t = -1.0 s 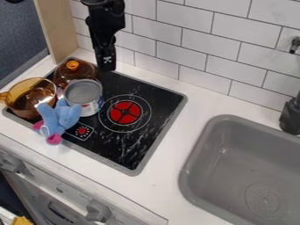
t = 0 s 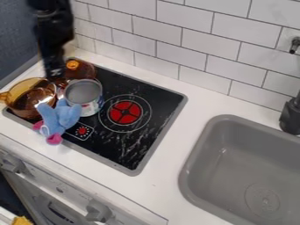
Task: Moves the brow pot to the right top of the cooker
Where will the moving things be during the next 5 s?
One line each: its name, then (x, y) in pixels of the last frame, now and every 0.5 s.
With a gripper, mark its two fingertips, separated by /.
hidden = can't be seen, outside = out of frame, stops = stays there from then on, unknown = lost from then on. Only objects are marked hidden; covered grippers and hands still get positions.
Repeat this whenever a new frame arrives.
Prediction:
transparent brown pot: (27, 98) (27, 98) (27, 98) (27, 98) (24, 96) (20, 94) (17, 92) (17, 78) (62, 57) (120, 67) (139, 79)
black robot gripper: (56, 80)/(59, 73) (37, 96)/(42, 82) (19, 113)/(25, 92) (20, 122)/(28, 99) (22, 121)/(29, 102) (21, 118)/(26, 103) (20, 115)/(23, 105) (22, 98)/(24, 90) (67, 79)/(68, 71) (124, 96)/(125, 88) (142, 111)/(143, 102)

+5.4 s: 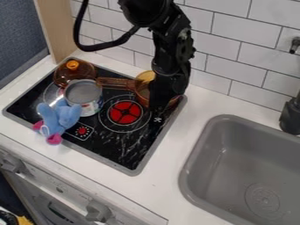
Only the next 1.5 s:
black robot gripper: (156, 124)/(157, 113) (156, 128)/(159, 105) (149, 111)/(151, 95) (139, 92)/(140, 83)

